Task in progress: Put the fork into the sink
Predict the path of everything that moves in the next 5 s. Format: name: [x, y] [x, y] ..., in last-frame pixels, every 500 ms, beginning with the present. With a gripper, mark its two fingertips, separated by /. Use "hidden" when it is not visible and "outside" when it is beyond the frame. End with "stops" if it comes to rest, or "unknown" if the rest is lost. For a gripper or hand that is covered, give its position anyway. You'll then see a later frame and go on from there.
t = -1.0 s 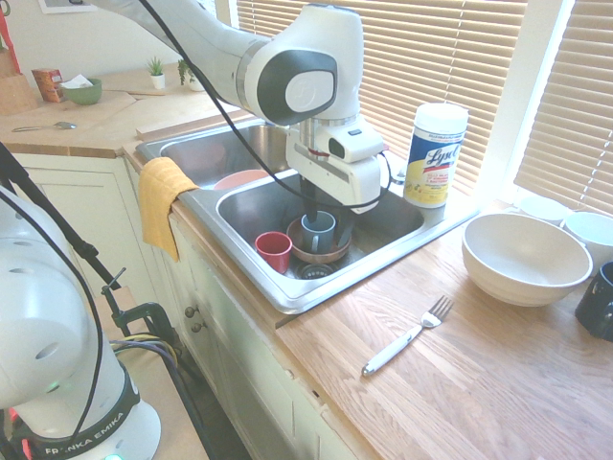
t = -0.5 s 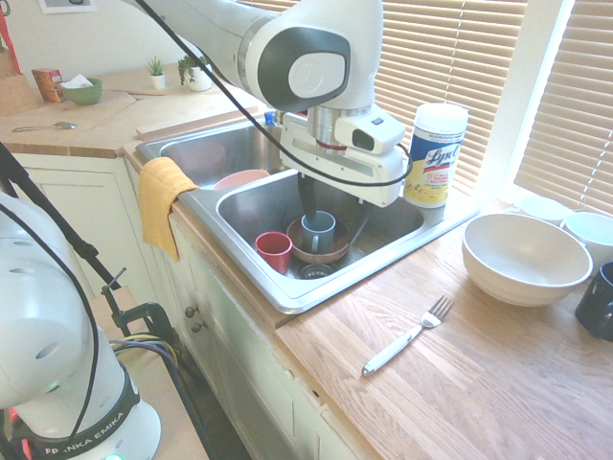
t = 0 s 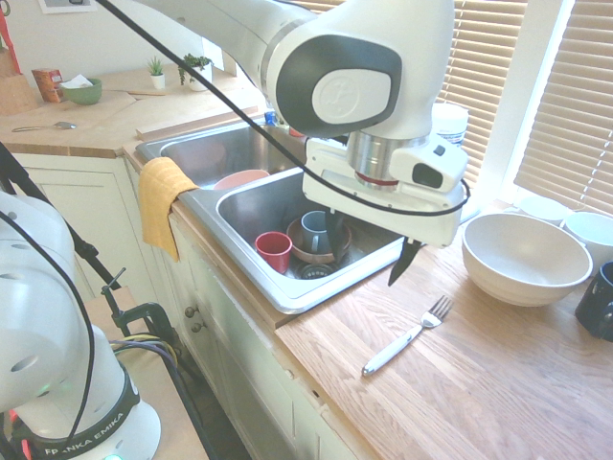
white-handled fork: [410, 334] [410, 334] [410, 334] [410, 334] [410, 334] [413, 341] [398, 280] [357, 217] [344, 221] [337, 242] [331, 263]
gripper: [396, 284]/[347, 262] [426, 354]/[382, 320] [421, 361]/[379, 327] [416, 363]/[375, 330] [406, 358]/[383, 338] [401, 356]/[395, 351] [388, 302]/[386, 301] [346, 212]/[344, 212] [333, 229]/[332, 228] [326, 264]/[325, 263] [321, 272]/[320, 272]

